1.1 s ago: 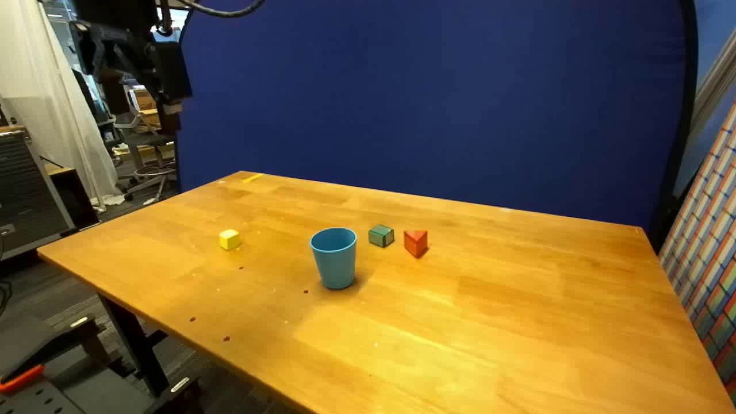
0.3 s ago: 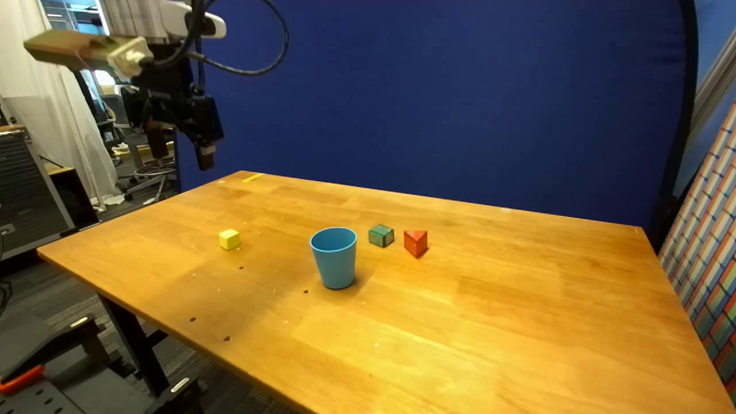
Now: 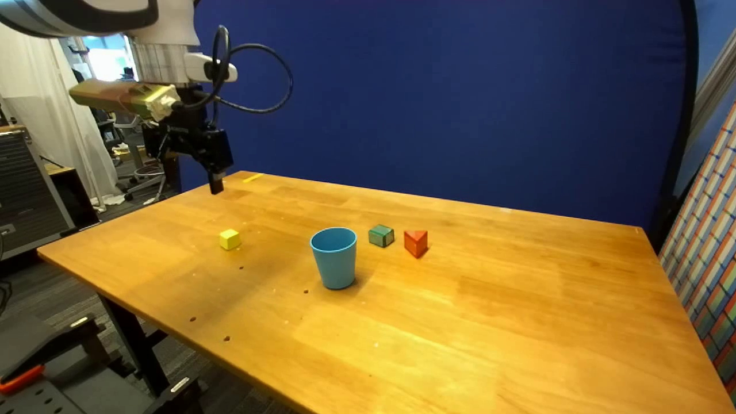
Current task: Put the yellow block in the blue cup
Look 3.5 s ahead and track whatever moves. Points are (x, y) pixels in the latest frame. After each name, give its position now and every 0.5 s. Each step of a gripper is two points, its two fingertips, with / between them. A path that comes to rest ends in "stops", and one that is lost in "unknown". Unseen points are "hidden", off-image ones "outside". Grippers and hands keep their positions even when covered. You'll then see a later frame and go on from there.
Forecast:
yellow block: (230, 239) (230, 239) (231, 239) (237, 240) (254, 233) (287, 196) (327, 183) (343, 207)
gripper: (217, 192)/(176, 184) (245, 224)/(209, 217) (258, 245)/(224, 237) (250, 247)/(234, 243) (268, 241)/(254, 236) (300, 201)/(286, 195) (341, 189)/(328, 183) (359, 212)/(347, 204)

